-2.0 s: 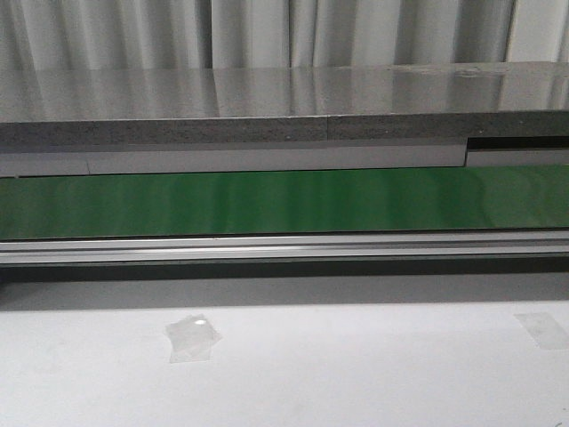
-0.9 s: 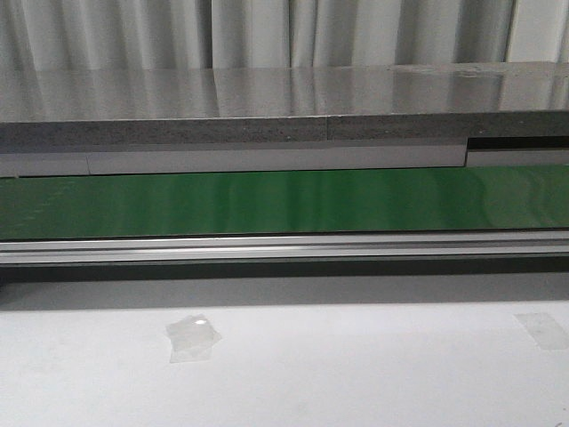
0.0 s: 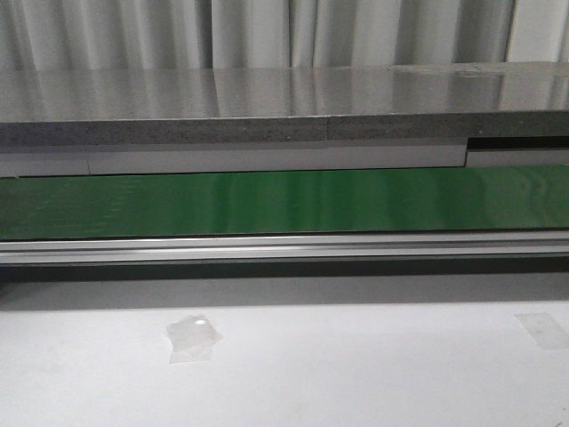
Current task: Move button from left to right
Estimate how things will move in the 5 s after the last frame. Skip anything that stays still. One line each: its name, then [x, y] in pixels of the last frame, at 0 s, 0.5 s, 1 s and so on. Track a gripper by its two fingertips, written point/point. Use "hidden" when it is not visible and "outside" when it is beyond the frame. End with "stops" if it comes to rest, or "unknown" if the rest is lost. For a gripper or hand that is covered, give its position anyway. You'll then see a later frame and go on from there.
black push button with yellow cap: hidden hidden [3, 188] [16, 193] [43, 197] [81, 196] [119, 195] [156, 194] [196, 193] [237, 192] [279, 191]

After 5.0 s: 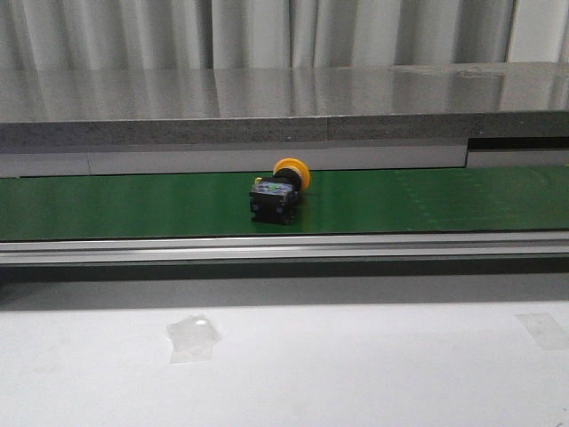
black push button with yellow cap: [279, 191] [317, 190] [357, 189] [400, 189] [446, 187] [489, 185] [502, 180] [529, 161] hidden hidden hidden
robot's right gripper: outside outside outside outside [493, 111]/[560, 116] [474, 163]/[537, 165] [480, 196]/[524, 196] [539, 150]/outside outside outside outside

